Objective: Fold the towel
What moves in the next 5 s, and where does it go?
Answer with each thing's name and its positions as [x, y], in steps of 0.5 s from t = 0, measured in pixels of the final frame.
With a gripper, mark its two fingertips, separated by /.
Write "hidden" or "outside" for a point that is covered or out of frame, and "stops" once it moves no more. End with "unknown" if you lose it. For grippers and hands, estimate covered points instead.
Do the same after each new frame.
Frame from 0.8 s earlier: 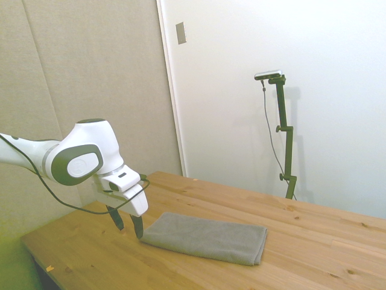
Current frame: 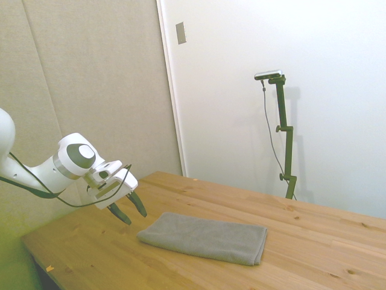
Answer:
gray towel: [206, 238] [206, 238] [206, 238] [206, 238] [206, 238] [206, 238] [207, 238] [210, 236] [220, 236] [229, 237] [242, 241]
gripper: [145, 215]/[130, 221] [143, 214]/[131, 228] [142, 221]/[129, 234] [157, 227]/[144, 238] [160, 227]/[147, 238] [158, 231]/[148, 239] [155, 234]/[150, 238] [159, 215]/[159, 215] [190, 200]/[190, 200] [219, 205]/[219, 205] [251, 222]/[251, 222]

